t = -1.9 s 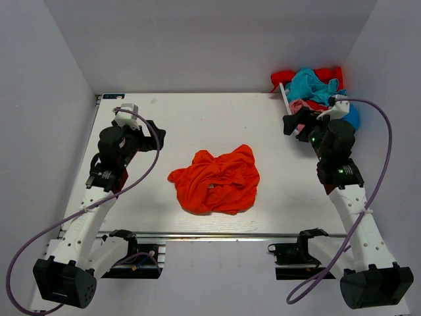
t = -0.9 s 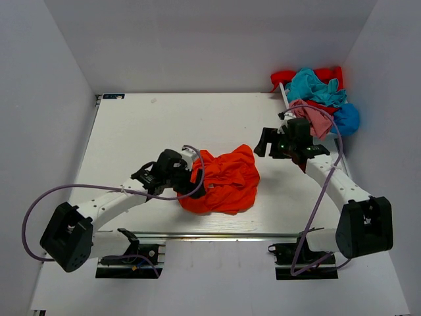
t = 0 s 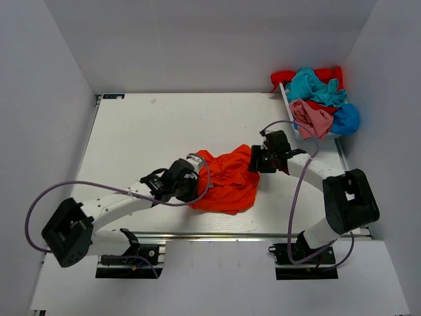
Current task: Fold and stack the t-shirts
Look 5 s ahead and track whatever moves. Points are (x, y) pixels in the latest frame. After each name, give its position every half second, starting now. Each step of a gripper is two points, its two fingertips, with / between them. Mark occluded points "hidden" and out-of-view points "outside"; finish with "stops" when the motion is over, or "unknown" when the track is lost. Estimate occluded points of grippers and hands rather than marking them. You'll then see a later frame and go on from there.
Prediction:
orange t-shirt: (218, 181) (219, 177) (227, 130) (228, 102) (238, 131) (255, 153) (234, 162) (221, 157) (218, 156) (218, 156) (221, 148)
robot's left gripper: (197, 197)/(197, 197) (196, 164)/(196, 164) (175, 105)/(175, 105) (151, 85)/(151, 85) (137, 95)/(137, 95) (185, 105)/(185, 105) (181, 128)/(181, 128) (163, 118)/(164, 118) (146, 129)/(165, 125) (157, 158)/(174, 154) (157, 158)/(174, 154)
robot's right gripper: (248, 170)/(258, 170) (255, 152)/(255, 152) (284, 83)/(284, 83) (330, 44)/(330, 44) (381, 52)/(381, 52) (322, 48)/(322, 48) (254, 93)/(254, 93) (234, 97)/(234, 97) (225, 109)/(243, 106) (228, 174)/(245, 171) (238, 165)/(256, 167)

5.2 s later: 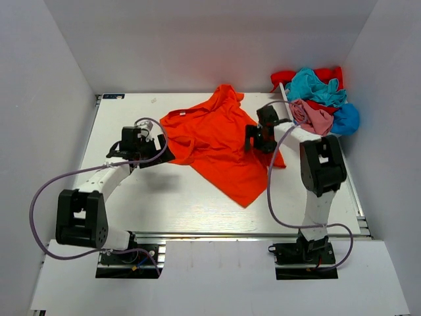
orange t-shirt: (224, 144) (225, 136) (225, 136) (224, 139) (224, 141) (224, 141) (223, 138) (222, 127) (212, 119) (212, 140) (213, 168)
robot's left gripper: (157, 162)/(174, 158) (162, 168)/(177, 164) (176, 158)/(176, 158) (174, 166)/(174, 166) (173, 177)/(173, 177) (173, 176)/(173, 176) (174, 167)/(174, 167) (143, 93)/(143, 93) (104, 67)/(104, 67) (52, 57)/(52, 57) (21, 95)/(21, 95)
robot's right gripper: (246, 151)/(264, 153) (246, 140)/(264, 138) (252, 173)/(270, 174) (257, 185)/(273, 191) (268, 186)/(280, 192) (269, 187)/(272, 188) (273, 174)/(273, 174) (298, 132)/(298, 132) (331, 91)/(331, 91) (390, 76)/(390, 76) outside

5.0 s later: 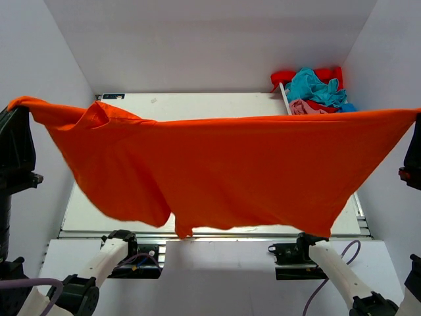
orange t-shirt: (214, 166) (210, 184) (210, 189) (210, 180) (209, 159) (208, 139) (200, 129) (202, 142) (197, 171) (198, 167) (203, 164)
robot's left gripper: (18, 95)/(18, 95) (117, 85)/(117, 85) (155, 121)/(155, 121) (160, 109)/(160, 109) (165, 101)/(165, 101) (137, 75)/(137, 75) (90, 88)/(90, 88) (27, 91)/(27, 91) (28, 94)/(28, 94) (103, 94)/(103, 94) (141, 101)/(141, 101)
robot's right gripper: outside (319, 108)/(319, 108) (285, 133)/(285, 133) (278, 117)/(278, 117) (277, 112)/(277, 112) (295, 89)/(295, 89) (321, 83)/(321, 83) (369, 86)/(369, 86) (374, 112)/(374, 112) (299, 101)/(299, 101) (276, 112)/(276, 112)

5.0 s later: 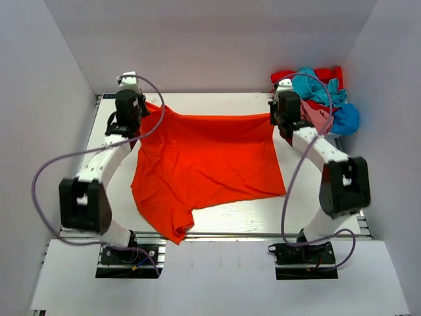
orange t-shirt: (203, 165) (206, 157) (210, 153) (210, 151) (210, 151) (210, 150) (205, 145) stops
robot's left gripper: (140, 102)/(140, 102) (152, 91)/(152, 91) (163, 91)/(163, 91) (153, 87)/(171, 85) (148, 126)/(167, 123) (147, 147)/(165, 143) (135, 142)/(152, 135) (139, 139)/(157, 134) (152, 184)/(170, 177) (159, 215)/(175, 209) (171, 206)/(173, 206)
robot's right gripper: (276, 113)/(276, 113) (272, 96)/(272, 96) (270, 93)/(270, 93) (257, 95)/(275, 91) (256, 130)/(275, 131) (259, 156)/(277, 160) (260, 155)/(275, 161) (259, 145)/(276, 148) (270, 153)/(288, 160) (275, 154)/(293, 162) (277, 155)/(295, 164)

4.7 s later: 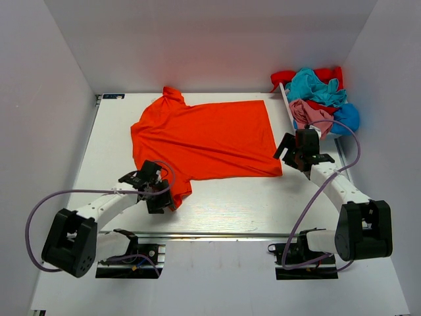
orange t-shirt: (203, 144) (203, 144) (200, 152) (197, 157) (200, 160) (204, 161) (207, 158) (207, 151) (207, 145) (206, 142) (206, 142)
robot's left gripper: (163, 212)/(175, 208) (175, 204)/(175, 204) (162, 231)/(162, 231) (160, 230)/(160, 230) (163, 229)/(163, 229) (167, 226)/(167, 226) (177, 181)/(177, 181) (166, 152)/(166, 152) (161, 139)/(161, 139) (157, 136)/(157, 136) (148, 126)/(167, 123)
robot's right gripper: (277, 155)/(295, 163) (275, 159)/(293, 168) (276, 176)/(294, 184) (273, 182)/(287, 188) (277, 184)/(277, 184) (285, 195)/(285, 195) (280, 172)/(280, 172) (278, 155)/(278, 155) (279, 146)/(279, 146) (279, 138)/(279, 138) (264, 129)/(279, 133)

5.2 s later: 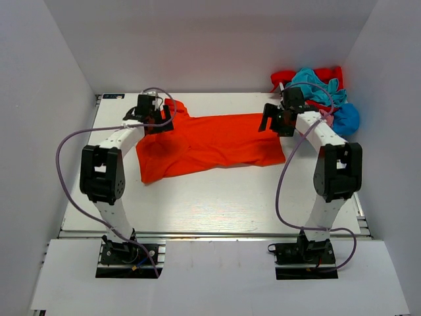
orange t-shirt: (206, 142) (206, 144) (206, 158) (206, 172) (206, 172) (206, 172) (206, 172) (206, 172) (206, 173) (210, 178) (213, 182)
robot's left gripper: (152, 132)/(171, 128) (162, 166)/(179, 161) (157, 184)/(175, 178) (154, 179)/(173, 172) (156, 124)/(174, 123) (167, 128)/(167, 128) (168, 126)/(168, 126) (168, 123)/(168, 123) (163, 132)/(163, 132) (164, 163)/(164, 163) (163, 193)/(163, 193)
robot's right gripper: (259, 131)/(277, 135) (257, 152)/(274, 158) (261, 166)/(277, 174) (265, 170)/(282, 176) (262, 135)/(279, 140) (263, 137)/(280, 142) (261, 136)/(278, 140) (267, 138)/(275, 140) (271, 140)/(271, 140) (275, 135)/(275, 135) (279, 142)/(279, 142)

